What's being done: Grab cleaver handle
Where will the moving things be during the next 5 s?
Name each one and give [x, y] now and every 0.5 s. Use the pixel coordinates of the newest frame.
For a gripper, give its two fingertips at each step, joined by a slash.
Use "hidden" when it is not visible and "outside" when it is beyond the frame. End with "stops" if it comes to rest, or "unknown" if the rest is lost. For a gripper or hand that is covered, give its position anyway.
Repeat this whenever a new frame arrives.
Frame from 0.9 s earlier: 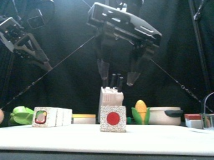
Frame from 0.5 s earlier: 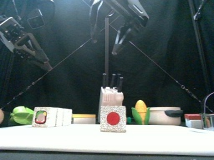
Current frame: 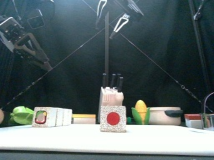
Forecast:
cleaver with black handle: [104, 91] [104, 91] [104, 91] [104, 91] [104, 91] [104, 91] [103, 91] [103, 90] [103, 89] [104, 88] [105, 86]
right gripper: [97, 28]/[111, 38] [95, 48]/[110, 54] [94, 67]/[108, 70] [95, 75]/[109, 77] [98, 79]/[109, 80] [101, 82]/[107, 82] [102, 83]/[105, 83] [102, 82]/[105, 82] [102, 80]/[106, 80] [103, 78]/[107, 78] [104, 76]/[107, 76]

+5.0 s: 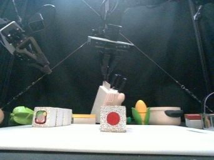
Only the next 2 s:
cleaver with black handle: [105, 86] [106, 83] [106, 80] [107, 77] [108, 74]
right gripper: [104, 76]/[107, 76] [105, 72]/[108, 73] [106, 69]/[109, 70] [107, 65]/[110, 66] [108, 62]/[111, 63]

